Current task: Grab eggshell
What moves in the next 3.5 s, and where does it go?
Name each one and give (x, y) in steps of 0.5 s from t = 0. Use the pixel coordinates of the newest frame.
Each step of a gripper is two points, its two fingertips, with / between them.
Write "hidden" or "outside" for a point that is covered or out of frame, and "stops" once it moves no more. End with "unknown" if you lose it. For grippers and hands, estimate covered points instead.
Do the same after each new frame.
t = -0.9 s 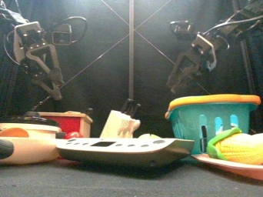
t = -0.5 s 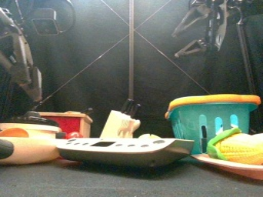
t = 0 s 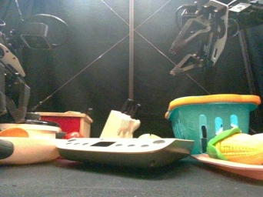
brown eggshell: (14, 135) (14, 135) (14, 135) (11, 135) stops
left gripper: (2, 114)/(20, 123) (2, 114)/(19, 123) (1, 119)/(18, 127) (0, 129)/(17, 133) (0, 130)/(21, 133) (1, 129)/(19, 131) (3, 133)/(13, 134) (4, 137)/(10, 137)
right gripper: (170, 51)/(171, 74) (171, 62)/(172, 82) (172, 69)/(173, 88) (172, 73)/(173, 91) (172, 77)/(173, 95) (172, 79)/(173, 97) stops

